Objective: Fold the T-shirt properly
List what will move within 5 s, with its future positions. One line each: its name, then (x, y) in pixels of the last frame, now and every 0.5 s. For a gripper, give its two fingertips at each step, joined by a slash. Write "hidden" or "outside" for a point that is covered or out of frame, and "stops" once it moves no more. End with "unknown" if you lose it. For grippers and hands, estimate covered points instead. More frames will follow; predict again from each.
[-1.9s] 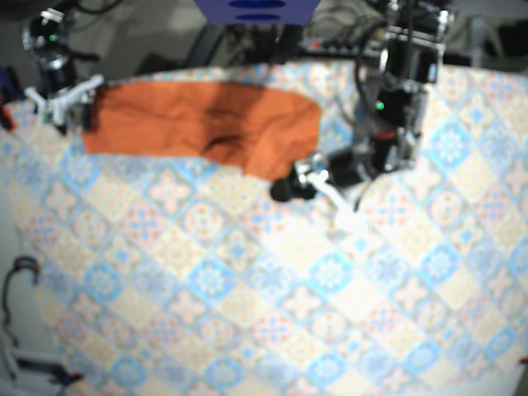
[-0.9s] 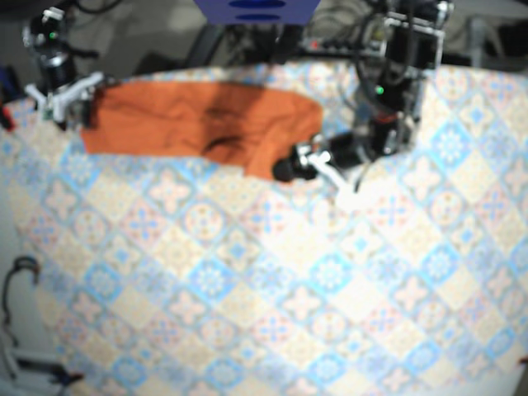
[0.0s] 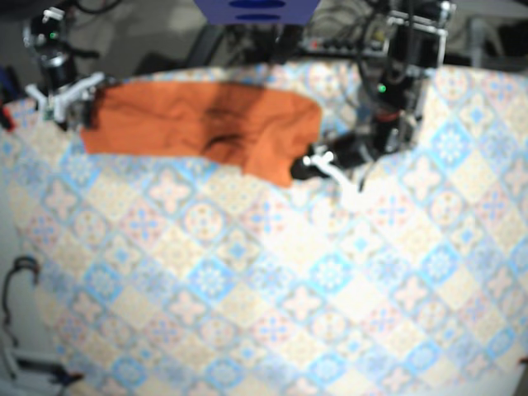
orange T-shirt: (206, 126) (203, 125) (200, 124) (198, 123) (196, 122) (194, 121) (191, 120) stops
robot's left gripper: (296, 168)/(295, 168) (275, 159)/(274, 159) (244, 149)/(244, 148) (231, 134)/(230, 133) (222, 124)/(221, 123) (212, 103)/(212, 102) (208, 90)/(208, 89) (201, 95)/(200, 90) (239, 146)/(230, 129) (233, 121)/(233, 120) (219, 100)/(219, 99)
robot's right gripper: (94, 118)/(75, 120) (94, 117)/(75, 120) (95, 117)/(76, 119) (96, 117)/(76, 119) (101, 117)/(81, 118) (103, 115)/(84, 117) (103, 115)/(84, 117) (104, 115)/(84, 116) (104, 113)/(84, 114) (106, 110)/(87, 111) (106, 109)/(87, 110)

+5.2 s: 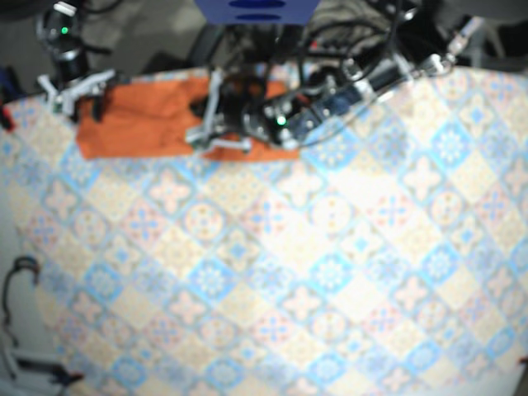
robot's left gripper: (207, 102)/(207, 102) (260, 168)/(253, 156) (275, 162)/(267, 149) (275, 160)/(267, 147) (275, 159)/(267, 146) (275, 159)/(267, 146) (276, 159)/(268, 146) (285, 167)/(276, 155) stops
robot's right gripper: (107, 111)/(87, 111) (90, 134)/(71, 132) (72, 131)/(53, 124) (98, 114)/(75, 108) (99, 115)/(76, 110) (103, 118)/(73, 111) (89, 123)/(70, 108) (108, 124)/(88, 112) (116, 119)/(93, 109) (133, 121)/(109, 114) (133, 116)/(120, 112)

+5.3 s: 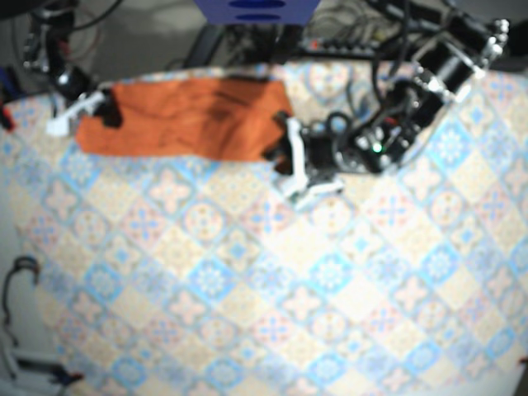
orange T-shirt: (193, 120) (198, 119) (204, 119) (212, 119) (221, 120) (229, 121) (233, 122) (238, 123) (243, 126) (255, 131) (265, 134)
robot's left gripper: (285, 160)/(276, 148) (290, 160)/(281, 148) (295, 160)/(287, 148) (317, 160)/(308, 149) (328, 159)/(318, 148) (332, 156)/(322, 145) (337, 150)/(328, 139) (334, 150)/(324, 138) (335, 143)/(325, 132) stops
robot's right gripper: (132, 111)/(126, 109) (133, 108)/(129, 108) (135, 110)/(131, 111) (128, 117)/(124, 119) (157, 110)/(153, 113) (173, 118)/(170, 121) (202, 115)/(200, 117) (215, 121)/(214, 124) (219, 137)/(217, 139) (240, 142)/(238, 144) (263, 143)/(261, 145)

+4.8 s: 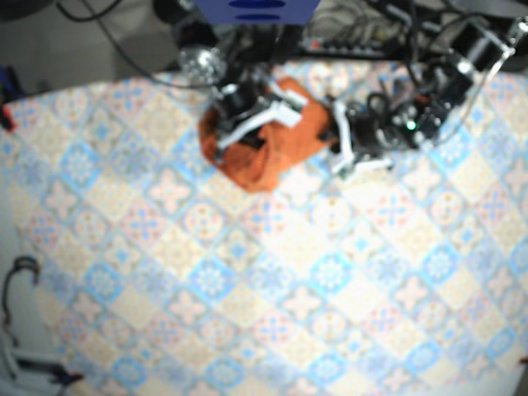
orange T-shirt: (263, 134) (268, 133) (273, 133) (276, 132) (278, 130) (280, 126) (281, 124) stops
robot's left gripper: (338, 141)/(329, 130) (338, 155)/(328, 144) (382, 191)/(370, 182) (381, 191)/(368, 183) (382, 191)/(369, 183) (382, 191)/(369, 183) (382, 191)/(370, 183) (385, 182)/(373, 174) (405, 127)/(394, 118) (393, 112)/(383, 101) (391, 118)/(381, 108)
robot's right gripper: (257, 143)/(256, 146) (268, 141)/(267, 143) (279, 135)/(278, 138) (286, 112)/(286, 114) (290, 112)/(289, 115) (295, 98)/(293, 111) (319, 102)/(317, 120) (321, 145)/(314, 163) (264, 172)/(259, 179) (220, 147)/(218, 149) (232, 127)/(230, 129)

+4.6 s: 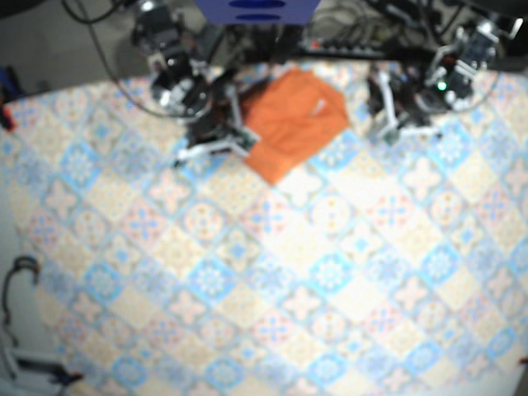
orange T-shirt: (282, 122) (286, 123) (289, 126) (290, 135) (290, 140) (286, 138) (283, 136) stops
robot's left gripper: (391, 115)/(382, 104) (391, 117)/(381, 106) (359, 94)/(352, 82) (365, 147)/(357, 136) (341, 184)/(333, 173) (300, 194)/(292, 183) (284, 196)/(275, 184) (271, 191)/(262, 180) (282, 237)/(271, 226) (357, 188)/(346, 179) (350, 141)/(340, 130)
robot's right gripper: (224, 143)/(223, 145) (234, 121)/(232, 123) (247, 119)/(246, 121) (249, 120)/(247, 122) (258, 111)/(257, 113) (275, 102)/(274, 104) (284, 113)/(283, 115) (306, 122)/(305, 124) (294, 154)/(292, 157) (210, 160)/(203, 166) (200, 143)/(194, 149)

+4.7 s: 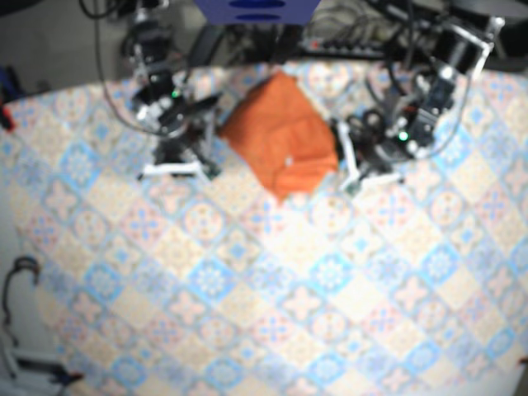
robot's left gripper: (353, 162)/(343, 153) (351, 137)/(341, 126) (373, 117)/(363, 107) (344, 129)/(334, 120) (348, 157)/(338, 148) (350, 165)/(340, 155) (348, 165)/(337, 156) (357, 172)/(347, 162) (405, 160)/(393, 151) (449, 116)/(436, 108) (469, 55)/(456, 47)
robot's right gripper: (194, 163)/(187, 169) (202, 142)/(196, 148) (203, 141)/(197, 147) (215, 137)/(209, 143) (217, 129)/(211, 135) (224, 118)/(218, 124) (233, 113)/(228, 119) (215, 130)/(209, 137) (176, 114)/(169, 120) (102, 77)/(94, 81) (52, 19)/(44, 22)

